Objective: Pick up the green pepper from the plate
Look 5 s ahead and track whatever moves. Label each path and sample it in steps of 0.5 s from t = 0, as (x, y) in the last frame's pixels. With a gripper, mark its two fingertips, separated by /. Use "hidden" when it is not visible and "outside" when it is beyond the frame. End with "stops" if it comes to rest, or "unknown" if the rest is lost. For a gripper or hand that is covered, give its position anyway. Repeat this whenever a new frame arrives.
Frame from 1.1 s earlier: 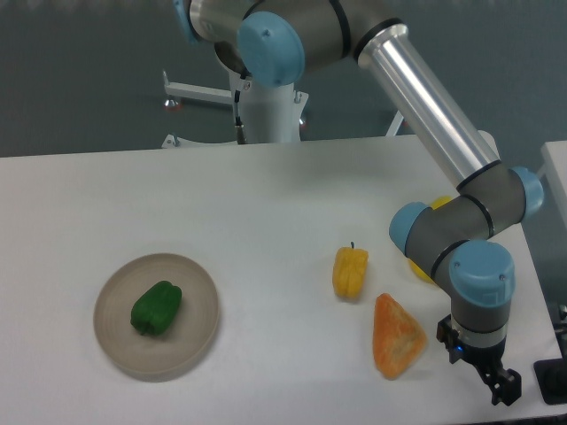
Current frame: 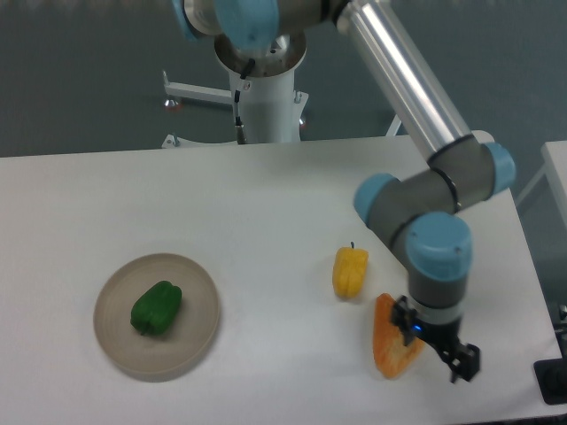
green pepper: (157, 308) (157, 308) (157, 308) (157, 308) (157, 308) (157, 308) (157, 308) (155, 309) (159, 313) (216, 313) (309, 306)
gripper: (453, 376)/(409, 340) (375, 333)/(324, 310) (285, 306)/(236, 289) (222, 301)/(176, 284) (193, 294)/(149, 275) (191, 301)/(148, 281) (183, 305)/(141, 284) (172, 304)/(149, 293) (167, 304)/(150, 296) (231, 312)/(214, 304) (324, 299)/(307, 289)

